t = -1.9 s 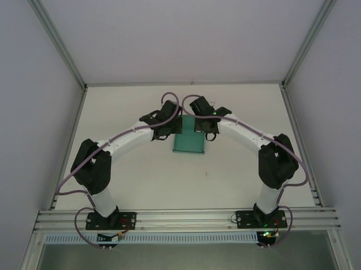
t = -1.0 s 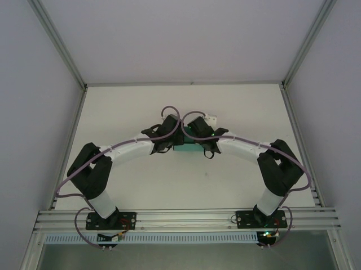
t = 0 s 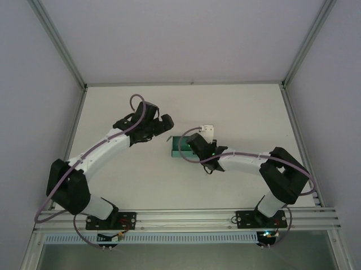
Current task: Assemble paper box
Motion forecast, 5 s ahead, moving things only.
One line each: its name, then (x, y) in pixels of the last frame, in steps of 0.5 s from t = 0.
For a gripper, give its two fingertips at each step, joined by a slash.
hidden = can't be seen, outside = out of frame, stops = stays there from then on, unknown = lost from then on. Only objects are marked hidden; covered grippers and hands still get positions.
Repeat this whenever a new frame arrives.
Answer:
teal paper box: (187, 147) (185, 150) (186, 150) (189, 150) (190, 150) (190, 150) (190, 148) (192, 145) (205, 139) (211, 137) (208, 142)
robot's left gripper: (150, 129)/(168, 122) (162, 142)/(174, 136) (169, 143)/(175, 140) (171, 143)/(176, 141) (176, 140)/(177, 140) (175, 140)/(175, 140) (175, 140)/(176, 140) (168, 133)/(181, 132) (179, 131)/(195, 148) (189, 136)/(200, 156) (193, 135)/(202, 151)
robot's right gripper: (203, 139)/(204, 139) (198, 145)/(201, 144) (199, 150)/(209, 149) (207, 158)/(227, 159) (207, 147)/(225, 151) (199, 149)/(214, 154) (193, 146)/(202, 150) (195, 140)/(202, 143) (211, 129)/(219, 133) (218, 132)/(223, 139) (212, 136)/(217, 144)

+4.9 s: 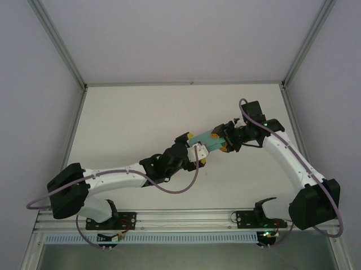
teal paper box: (208, 142) (208, 141) (206, 146) (193, 156) (187, 163) stops
robot's left gripper: (191, 134)/(202, 152) (196, 140)/(200, 148) (193, 144)/(196, 152) (183, 156)/(184, 164) (181, 155)/(183, 166) (182, 157)/(184, 166) (182, 156)/(184, 166) (182, 156)/(184, 165) (182, 155)/(185, 164) (181, 150)/(186, 164) (161, 137)/(177, 151)
robot's right gripper: (212, 135)/(218, 144) (211, 135)/(216, 144) (212, 130)/(223, 145) (218, 133)/(232, 134) (207, 144)/(216, 141) (203, 149)/(209, 146) (203, 147)/(206, 145) (204, 146)/(204, 146) (204, 146)/(204, 146) (204, 149)/(204, 149) (204, 150)/(204, 150)

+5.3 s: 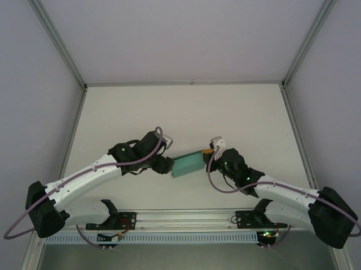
robot's left gripper: (156, 151)/(169, 160) (165, 158)/(167, 159) (168, 157)/(168, 157) (168, 158)/(168, 158) (170, 159)/(170, 159) (172, 160)/(172, 160) (172, 160)/(172, 160) (164, 160)/(173, 163) (152, 154)/(174, 159) (165, 160)/(174, 160) (172, 159)/(173, 159)
robot's right gripper: (205, 150)/(205, 150) (204, 150)/(204, 150) (204, 150)/(204, 150) (203, 150)/(203, 150) (204, 150)/(204, 150) (204, 157)/(217, 154) (205, 148)/(218, 148) (206, 151)/(213, 152) (206, 152)/(212, 153) (205, 152)/(211, 153) (204, 152)/(207, 152)

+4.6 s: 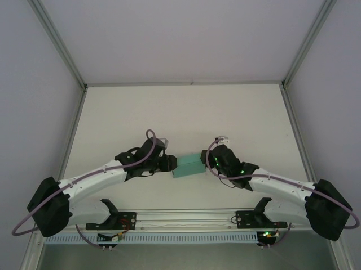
teal paper box: (189, 165) (189, 166) (189, 166) (189, 166) (190, 162) (191, 158) (194, 149) (195, 147) (196, 146) stops
robot's left gripper: (167, 160)/(174, 160) (172, 159)/(172, 159) (166, 160)/(174, 160) (152, 147)/(173, 148) (148, 154)/(168, 155) (139, 157)/(160, 157) (130, 158)/(152, 156) (138, 157)/(158, 152) (177, 148)/(193, 144) (183, 148)/(194, 145) (186, 144)/(193, 142)
robot's right gripper: (205, 152)/(211, 153) (204, 152)/(207, 152) (204, 156)/(209, 155) (194, 150)/(212, 144) (189, 168)/(200, 150) (192, 163)/(195, 152) (195, 148)/(201, 137) (187, 150)/(204, 138) (199, 137)/(210, 135) (199, 140)/(205, 140) (201, 137)/(205, 138)

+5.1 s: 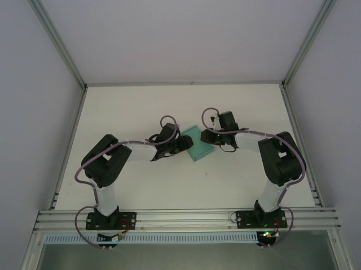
robot's left gripper: (186, 144)/(192, 141) (185, 142)/(189, 139) (187, 139)/(187, 139) (179, 144)/(192, 140) (179, 147)/(195, 144) (187, 157)/(199, 154) (192, 153)/(193, 152) (192, 151)/(193, 150) (192, 148)/(195, 148) (186, 150)/(194, 148) (174, 148)/(193, 146)
robot's right gripper: (201, 137)/(205, 138) (202, 138)/(206, 139) (201, 138)/(207, 140) (197, 134)/(209, 135) (201, 138)/(212, 140) (203, 147)/(208, 148) (204, 145)/(209, 146) (205, 142)/(209, 144) (207, 140)/(211, 142) (204, 142)/(209, 144) (202, 142)/(211, 144)

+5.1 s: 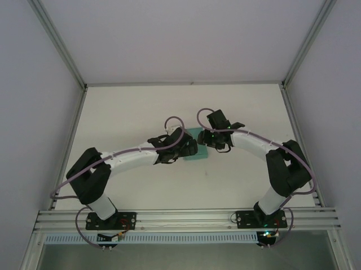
robot's left gripper: (172, 145)/(192, 143) (175, 138)/(189, 135) (187, 133)/(193, 132) (188, 132)/(191, 131) (188, 132)/(190, 131) (187, 136)/(193, 134) (177, 139)/(193, 135) (164, 126)/(182, 122) (185, 154)/(200, 152) (191, 154)/(201, 152) (196, 151)/(199, 149)
robot's right gripper: (201, 139)/(211, 142) (203, 134)/(211, 136) (203, 133)/(207, 134) (203, 132)/(207, 133) (202, 131)/(208, 133) (201, 132)/(210, 134) (200, 130)/(213, 133) (206, 120)/(224, 123) (209, 146)/(218, 149) (206, 145)/(210, 147) (209, 142)/(213, 144)

